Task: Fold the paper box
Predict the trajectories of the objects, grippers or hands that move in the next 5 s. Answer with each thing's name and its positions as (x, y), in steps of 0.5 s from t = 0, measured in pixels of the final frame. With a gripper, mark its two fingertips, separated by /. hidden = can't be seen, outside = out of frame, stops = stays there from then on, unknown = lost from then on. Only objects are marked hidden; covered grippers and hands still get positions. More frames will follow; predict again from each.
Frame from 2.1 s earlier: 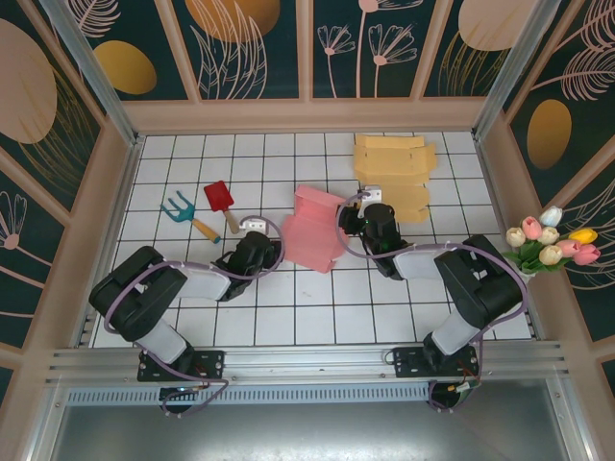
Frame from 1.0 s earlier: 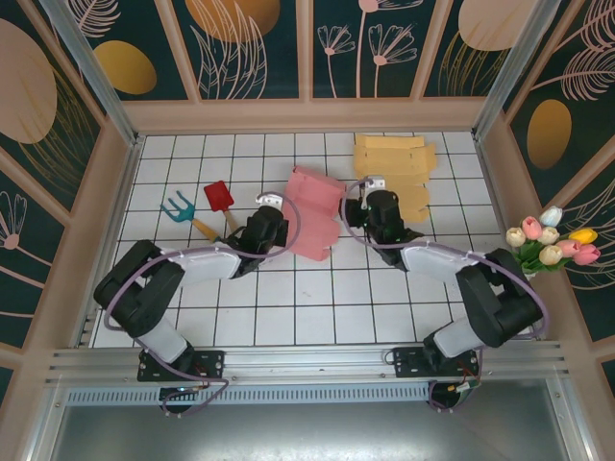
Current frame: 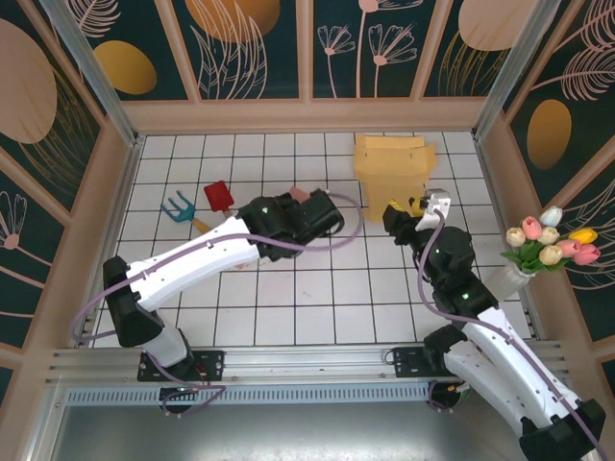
pink paper box: (281, 221) (295, 240) (309, 239) (325, 234) (327, 233) (327, 233) (327, 235) (327, 240) (321, 241) (308, 239) (307, 244)
robot's left gripper: (281, 208)/(281, 208) (300, 220)/(300, 221) (328, 212)/(326, 217) (335, 186)/(339, 209) (261, 224)/(288, 232) (274, 223)/(296, 231) (296, 229)/(302, 234) (297, 238)/(298, 239) (291, 243)/(292, 243) (277, 246)/(278, 247) (276, 247)/(277, 248)
robot's right gripper: (391, 201)/(410, 199) (397, 203)/(417, 202) (404, 202)/(424, 203) (400, 204)/(419, 206) (371, 221)/(388, 219) (357, 237)/(373, 234) (346, 245)/(361, 242) (343, 246)/(354, 242) (336, 245)/(345, 240) (332, 242)/(346, 236) (352, 248)/(369, 244)

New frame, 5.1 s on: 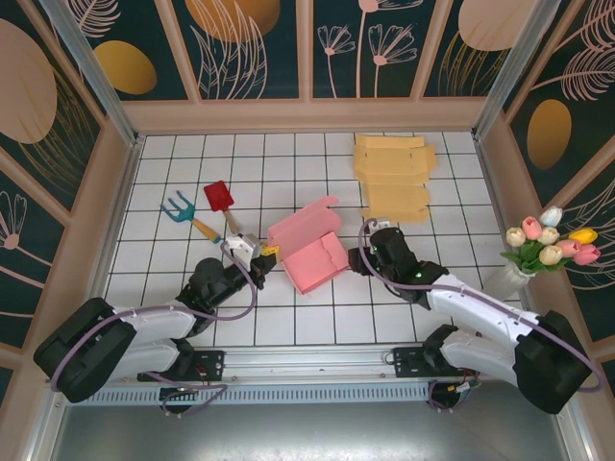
pink paper box: (307, 245) (310, 250) (315, 254) (313, 250) (310, 247) (309, 245) (314, 249) (317, 253) stops
robot's left gripper: (278, 247)/(278, 247) (281, 249)/(282, 250) (285, 251)/(285, 252) (285, 249)/(286, 250) (278, 238)/(279, 239) (283, 243)/(284, 244) (286, 248)/(287, 249) (288, 250)/(288, 251) stops
robot's right gripper: (353, 252)/(371, 249) (342, 258)/(357, 254) (336, 263)/(348, 259) (338, 259)/(346, 257) (341, 249)/(348, 247) (330, 257)/(343, 252) (334, 251)/(348, 248) (351, 255)/(359, 254) (349, 259)/(353, 259) (347, 259)/(359, 258) (348, 246)/(362, 244)

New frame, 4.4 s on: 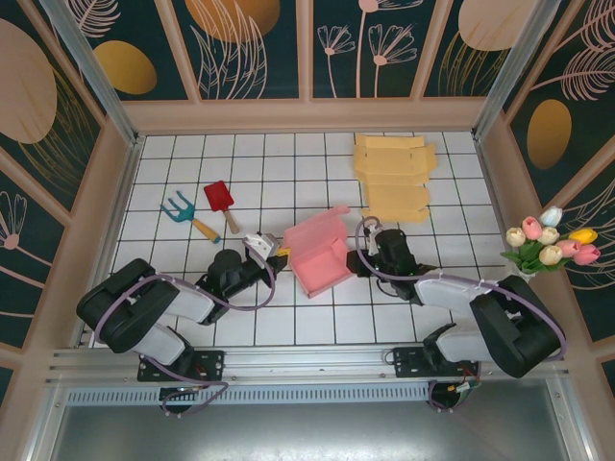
pink paper box: (319, 252) (321, 252) (321, 252) (320, 252) (318, 252) (321, 254) (321, 255) (321, 259) (322, 263) (319, 265) (314, 265)
robot's right gripper: (349, 256)/(355, 256) (351, 245)/(364, 244) (341, 253)/(351, 250) (343, 253)/(346, 252) (333, 253)/(346, 248) (345, 237)/(361, 232) (356, 226)/(371, 216) (356, 232)/(364, 220) (346, 242)/(350, 228) (339, 247)/(341, 234) (337, 244)/(337, 243)

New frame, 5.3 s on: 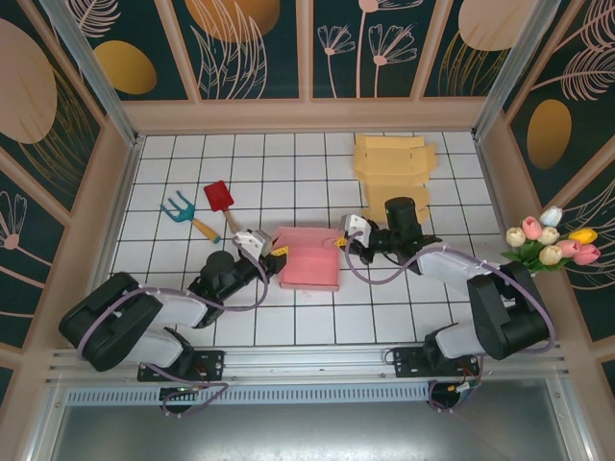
pink paper box: (309, 258) (316, 240) (314, 239) (314, 240) (314, 240) (313, 243) (312, 246) (311, 249) (302, 252) stops
robot's left gripper: (279, 240)/(288, 248) (248, 220)/(257, 221) (265, 201)/(270, 200) (278, 213)/(281, 213) (265, 213)/(270, 213) (248, 205)/(253, 205) (260, 207)/(263, 207) (284, 217)/(287, 217) (273, 231)/(276, 231) (252, 229)/(259, 228) (255, 215)/(265, 214)
robot's right gripper: (336, 241)/(336, 240) (344, 234)/(344, 233) (344, 233)/(344, 232) (343, 230)/(344, 230) (343, 232)/(343, 231) (339, 242)/(339, 241) (339, 241)/(339, 241) (340, 240)/(340, 239) (330, 247)/(331, 246) (326, 255)/(327, 252) (326, 263)/(326, 259)

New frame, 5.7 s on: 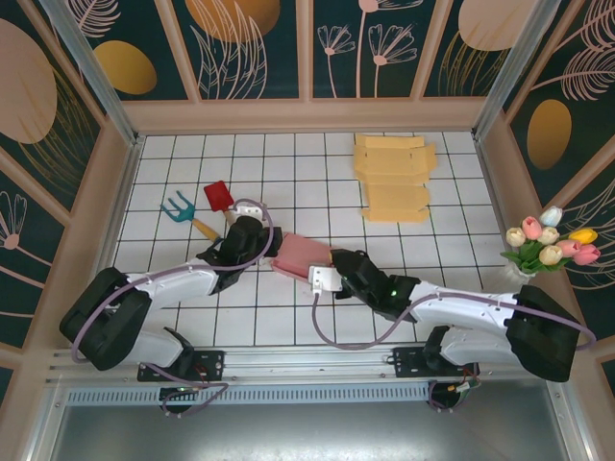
robot's left gripper: (268, 230)/(278, 230) (269, 237)/(278, 237) (268, 241)/(277, 241) (267, 243)/(276, 243) (265, 241)/(275, 240) (249, 259)/(277, 249) (261, 261)/(290, 252) (269, 267)/(299, 258) (272, 270)/(302, 261) (270, 269)/(300, 257) (270, 275)/(299, 261)
robot's right gripper: (329, 271)/(331, 256) (329, 274)/(344, 246) (343, 236)/(378, 228) (329, 253)/(361, 246) (326, 261)/(358, 252) stops

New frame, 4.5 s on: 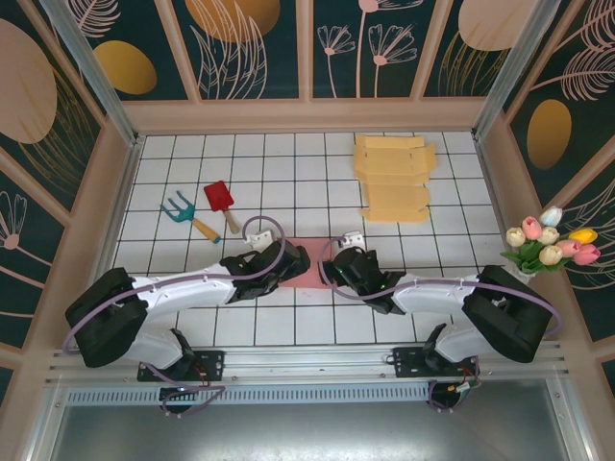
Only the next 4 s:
robot's right gripper: (326, 262)/(358, 254) (326, 262)/(358, 255) (325, 262)/(357, 256) (325, 262)/(358, 255) (325, 263)/(358, 256) (326, 263)/(358, 256) (327, 269)/(359, 261) (338, 269)/(353, 268) (333, 277)/(349, 275)

